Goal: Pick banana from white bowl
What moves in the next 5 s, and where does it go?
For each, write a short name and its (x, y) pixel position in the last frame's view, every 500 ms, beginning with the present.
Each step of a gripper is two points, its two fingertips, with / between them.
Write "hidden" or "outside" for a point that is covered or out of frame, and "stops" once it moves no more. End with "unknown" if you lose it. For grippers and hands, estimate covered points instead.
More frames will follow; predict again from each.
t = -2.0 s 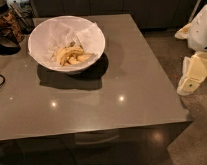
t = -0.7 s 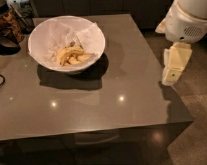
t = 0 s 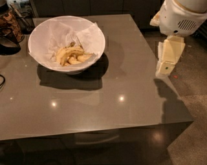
robot gripper: (161, 76)/(152, 23) (144, 61)/(131, 10) (123, 50)/(106, 2) (113, 46)/(101, 0) (104, 44)/(93, 0) (95, 42)/(84, 0) (86, 39)/(74, 0) (85, 43)/(71, 6) (83, 47)/(69, 13) (80, 50)/(66, 17) (77, 51)/(67, 23)

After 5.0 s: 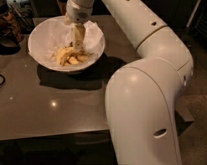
yellow banana: (72, 53) (72, 53) (72, 53) (72, 53) (72, 53) (72, 53) (72, 53) (72, 52) (71, 52) (71, 51) (70, 49)
robot gripper: (77, 51)/(67, 23) (75, 51)/(68, 29) (75, 52)/(69, 33) (76, 55)/(71, 36) (76, 56)/(72, 40) (77, 57)/(73, 43) (77, 57)/(73, 44) (76, 56)/(73, 45) (76, 54)/(73, 45) (76, 53)/(73, 44) (76, 50)/(72, 41)

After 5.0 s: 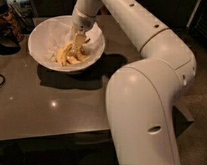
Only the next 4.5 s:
yellow banana: (70, 49) (68, 47) (66, 44) (64, 40) (61, 35) (61, 37) (62, 44) (63, 52) (63, 57) (62, 60)
robot gripper: (76, 50)/(72, 41) (75, 47)/(71, 38) (74, 45)/(70, 36) (72, 40)/(67, 30) (68, 36)/(64, 25) (69, 38)/(64, 27) (71, 45)/(66, 33) (73, 53)/(67, 41) (73, 58)/(67, 44) (73, 61)/(67, 47)

